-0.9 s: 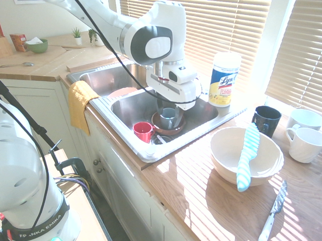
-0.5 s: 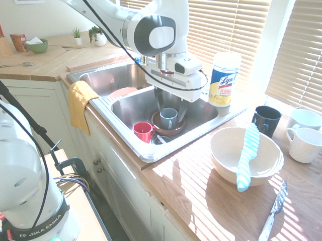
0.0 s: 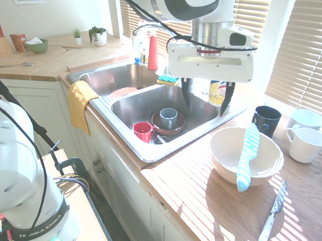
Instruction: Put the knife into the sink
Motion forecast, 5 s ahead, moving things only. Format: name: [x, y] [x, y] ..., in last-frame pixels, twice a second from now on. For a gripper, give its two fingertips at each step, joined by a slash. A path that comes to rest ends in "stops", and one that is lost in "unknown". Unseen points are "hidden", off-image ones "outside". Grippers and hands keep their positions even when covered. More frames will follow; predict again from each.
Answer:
light blue plastic knife: [248, 156] [248, 156] [248, 156] [248, 156] [246, 155] [244, 154] [246, 143] [242, 96] [189, 85] [162, 116] [162, 124]
gripper: [220, 112]/[191, 108] [254, 150]/[220, 142] [256, 158]/[224, 148] [257, 162]/[226, 150] [253, 162]/[231, 154] [247, 161]/[239, 158] [250, 155]/[245, 153] [250, 108]/[245, 106] [188, 88]/[185, 87] [161, 119]/[158, 118] [160, 134]/[158, 133]

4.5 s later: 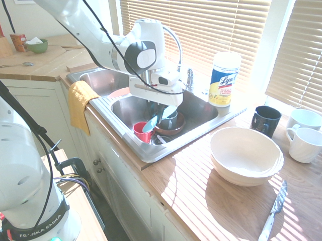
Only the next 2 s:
light blue plastic knife: [160, 118] [162, 124] [164, 130] [167, 135] [172, 136]
gripper: [160, 120]/[157, 120] [161, 135]/[158, 134] [160, 142]/[157, 141] [159, 143]/[156, 142] [156, 149]/[150, 146]

